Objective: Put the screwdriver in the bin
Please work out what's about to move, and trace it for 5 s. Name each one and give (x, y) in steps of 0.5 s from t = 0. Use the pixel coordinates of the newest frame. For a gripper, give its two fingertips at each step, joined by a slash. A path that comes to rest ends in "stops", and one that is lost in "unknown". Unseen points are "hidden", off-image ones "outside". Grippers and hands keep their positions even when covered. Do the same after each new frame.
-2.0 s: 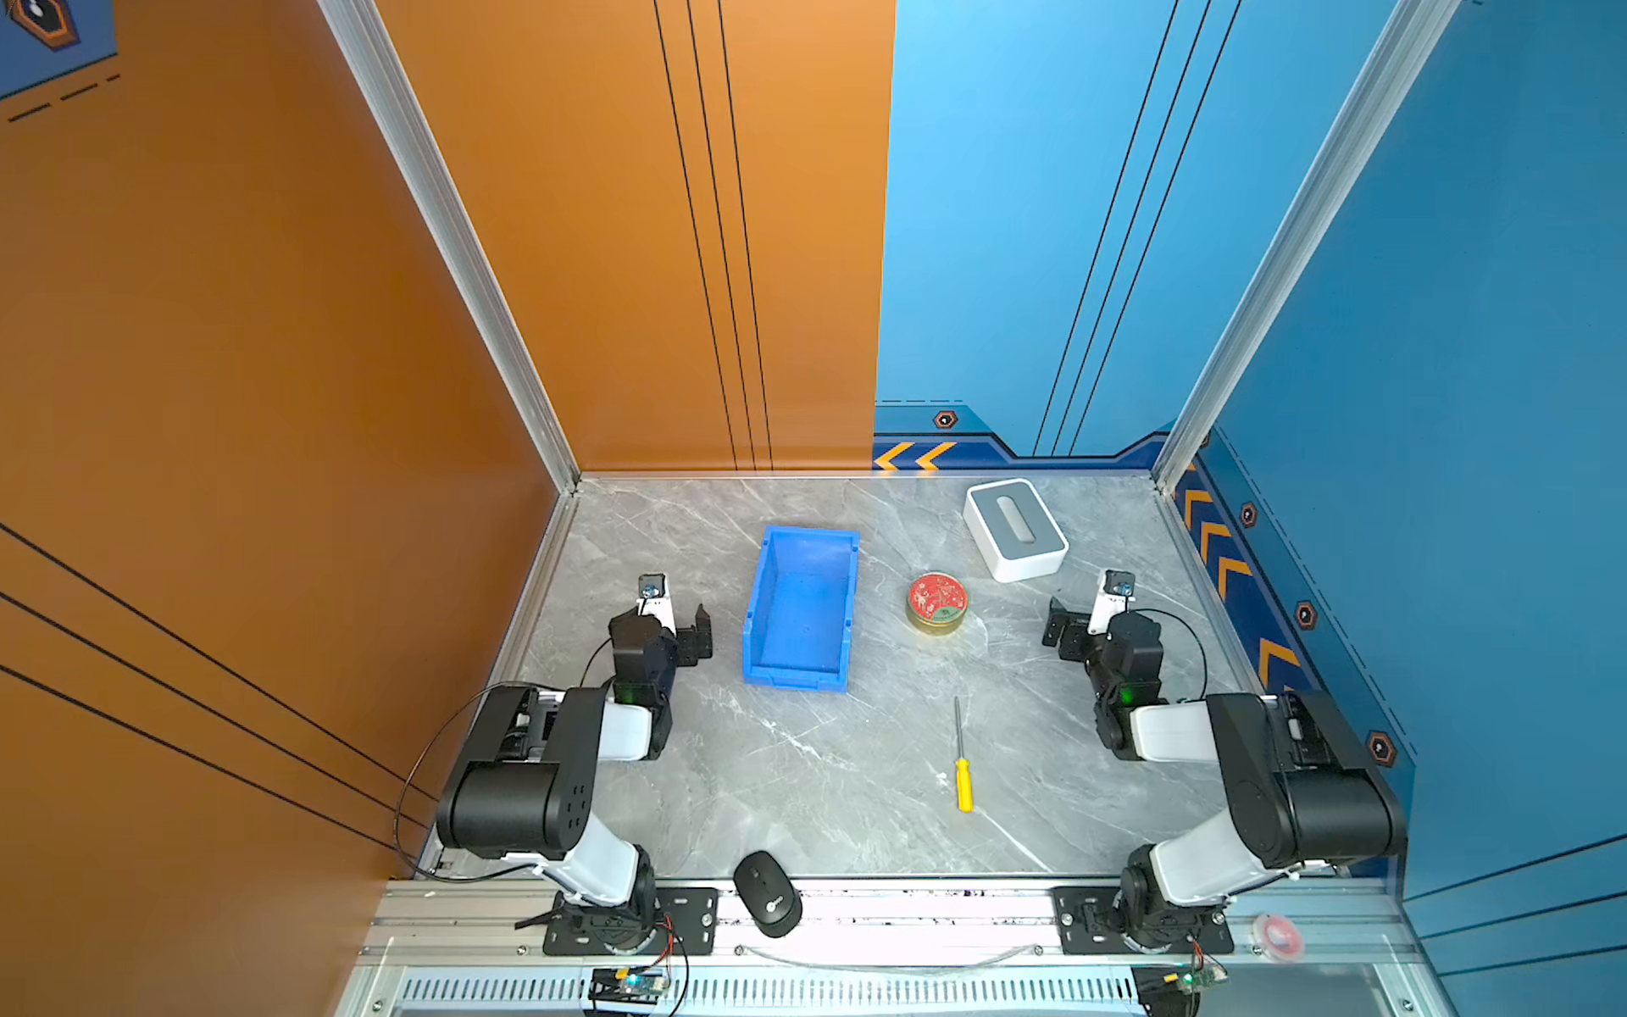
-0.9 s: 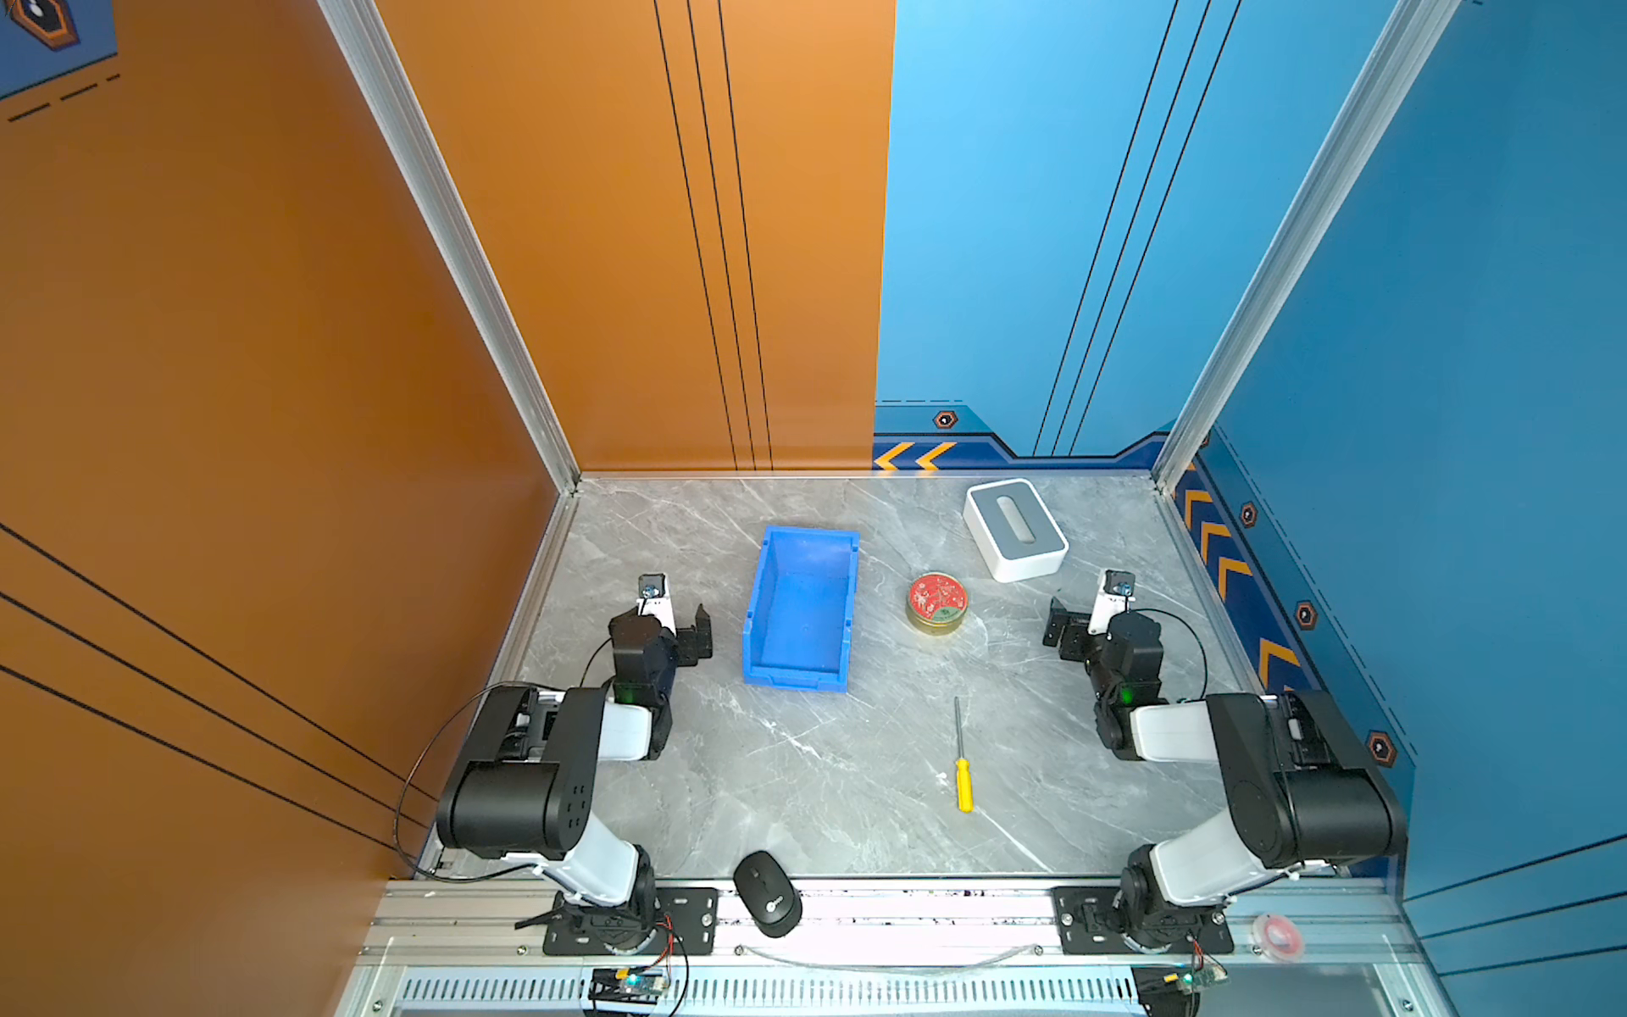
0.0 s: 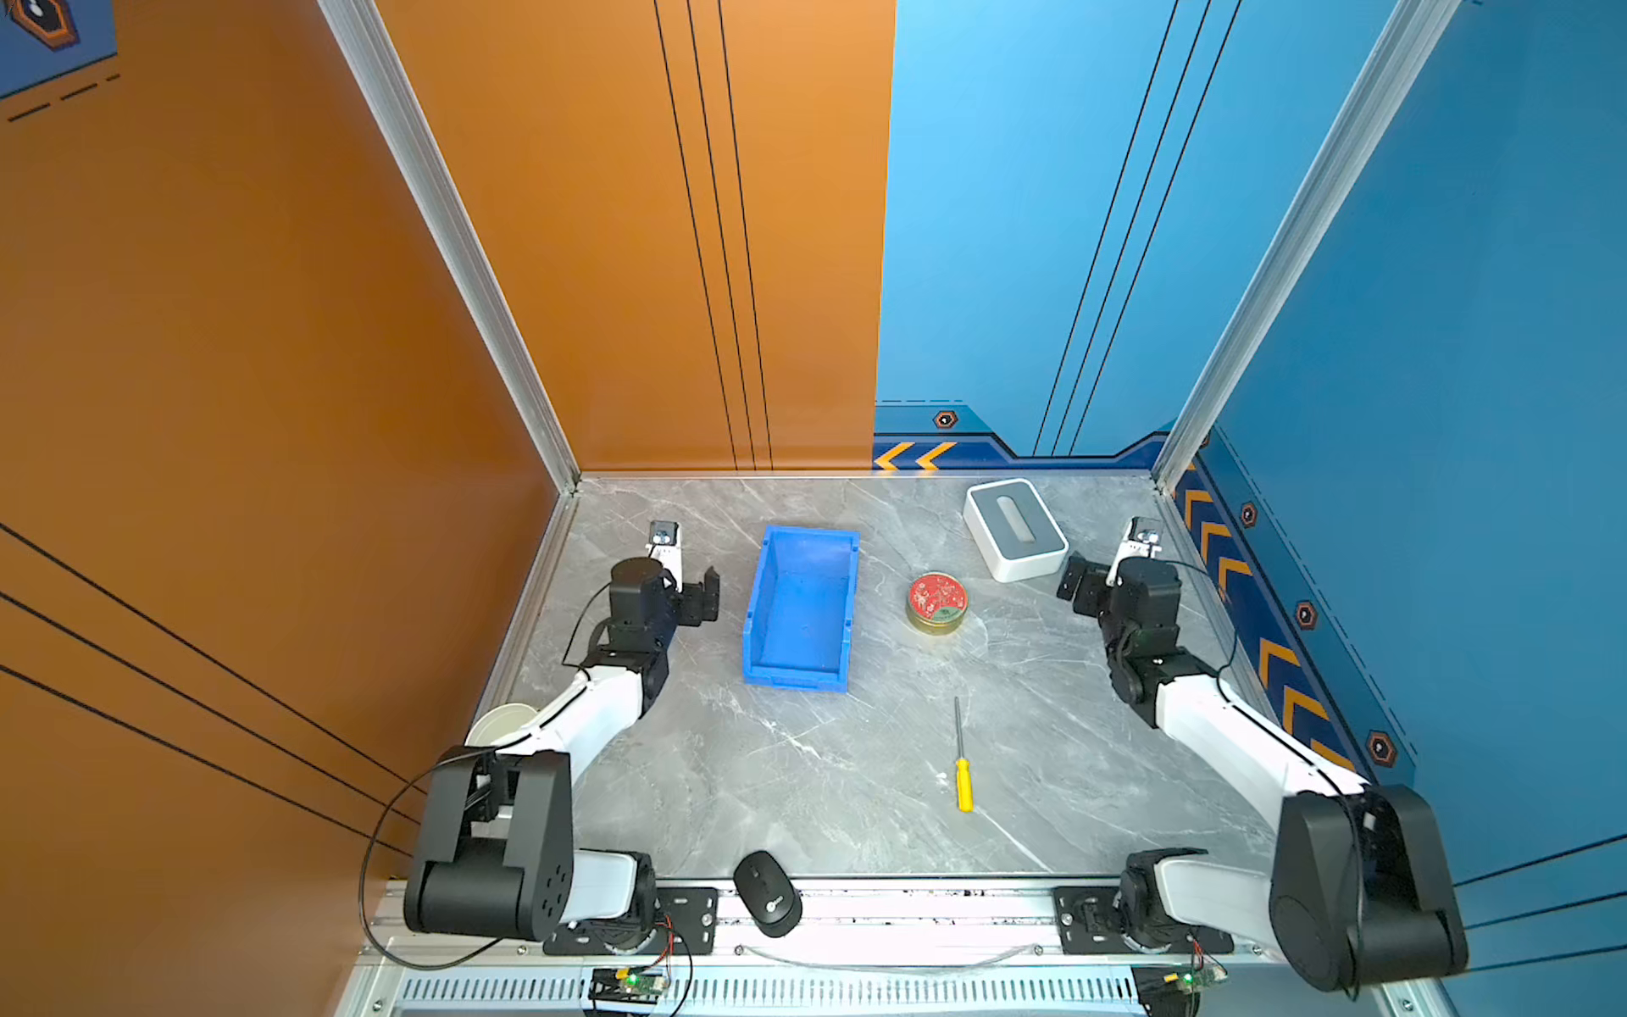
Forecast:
robot's left gripper: (648, 565)/(710, 571) (659, 536)/(725, 551) (668, 556)/(733, 571) (674, 563)/(739, 578) (692, 568)/(755, 587) (693, 570)/(756, 589) (689, 567)/(752, 589) (676, 563)/(741, 587) (653, 560)/(721, 579) (627, 557)/(698, 567) (621, 556)/(692, 564)
robot's right gripper: (1075, 555)/(1141, 569) (979, 653)/(1039, 657) (966, 771)/(1009, 772) (953, 786)/(988, 786) (942, 789)/(970, 790) (952, 793)/(973, 795) (959, 793)/(968, 793) (939, 746)/(949, 746) (880, 655)/(890, 654) (813, 618)/(822, 617) (803, 629)/(812, 628)

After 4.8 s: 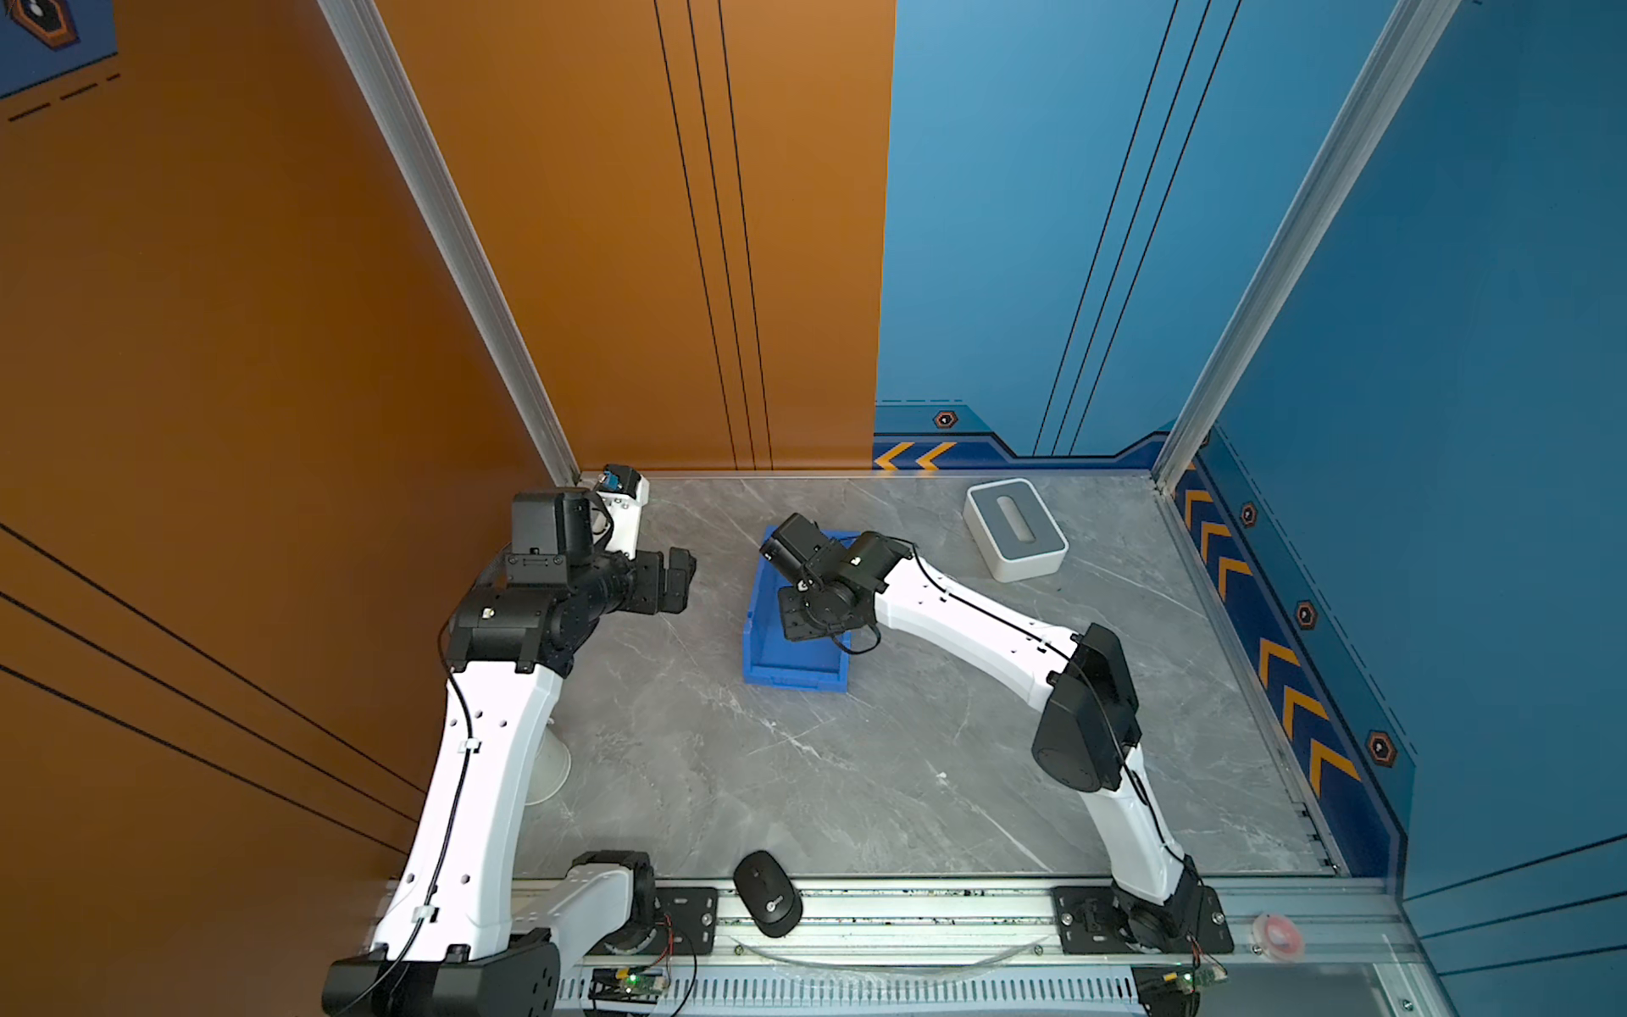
robot's left gripper: (621, 556)/(693, 565) (623, 556)/(694, 563) (624, 557)/(694, 563) (626, 557)/(696, 563) (626, 557)/(696, 563) (617, 576)/(688, 581) (613, 585)/(682, 580) (643, 594)/(703, 585) (633, 597)/(694, 589) (629, 598)/(689, 591) (630, 616)/(691, 610)
robot's right gripper: (800, 621)/(809, 620) (796, 632)/(804, 631) (789, 638)/(797, 637) (784, 641)/(796, 639) (781, 636)/(799, 634) (789, 548)/(829, 543) (936, 591)/(1009, 586) (1027, 613)/(1098, 624) (1082, 617)/(1154, 632) (1081, 636)/(1148, 648) (1085, 623)/(1149, 636)

